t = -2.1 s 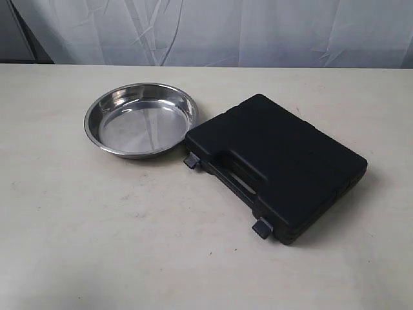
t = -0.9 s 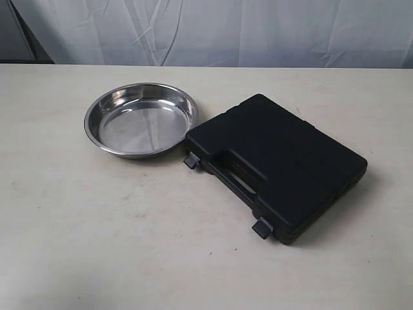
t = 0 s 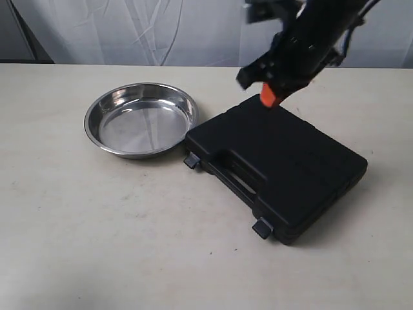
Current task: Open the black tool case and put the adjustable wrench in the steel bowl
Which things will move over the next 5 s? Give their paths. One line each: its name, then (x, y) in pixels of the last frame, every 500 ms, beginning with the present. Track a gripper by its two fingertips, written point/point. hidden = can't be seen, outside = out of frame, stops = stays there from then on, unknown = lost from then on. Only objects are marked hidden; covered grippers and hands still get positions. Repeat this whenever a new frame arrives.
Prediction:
black tool case: (276, 167) (276, 167) (276, 167) (276, 167) (277, 167) (266, 172) (263, 168) (285, 149) (288, 156) (287, 164) (287, 164)
robot's right gripper: (268, 98)/(268, 98) (223, 160)/(240, 149) (221, 182)/(244, 168) (220, 194)/(238, 184) (226, 191)/(234, 187) (217, 170)/(226, 166) (251, 115)/(260, 108) (313, 50)/(321, 42) (330, 24)/(330, 24) (233, 131)/(233, 131) (270, 164)/(270, 164)

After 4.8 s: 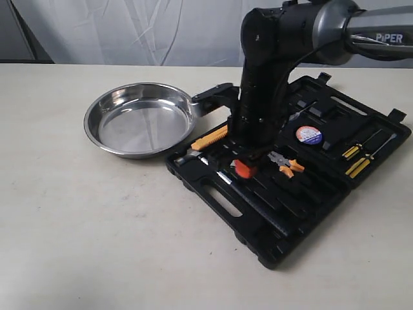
black-handled adjustable wrench: (265, 181) (265, 181) (265, 181) (265, 181) (265, 181) (265, 181) (265, 181) (265, 181) (263, 173) (244, 135) (191, 91)
robot's right gripper: (237, 180)/(237, 180) (349, 196)/(349, 196) (242, 149)/(242, 149) (262, 142)/(262, 142) (243, 168)/(257, 161) (247, 177)/(265, 165) (251, 184)/(269, 173) (249, 189)/(266, 178) (251, 182)/(262, 176) (246, 161)/(257, 155) (153, 66)/(164, 62)

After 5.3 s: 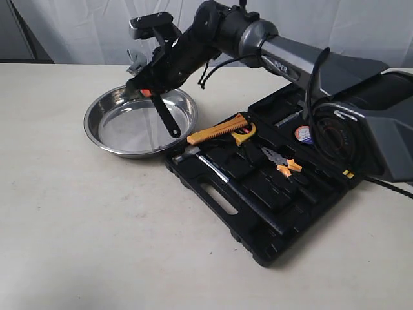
black-handled adjustable wrench: (154, 94) (148, 106) (144, 117) (140, 127) stops
robot's right gripper: (141, 90)/(152, 86) (137, 104)/(147, 100) (135, 100)/(147, 96) (156, 83)/(156, 83) (196, 88)/(196, 88) (262, 97)/(262, 97) (357, 94)/(357, 94) outside outside stops

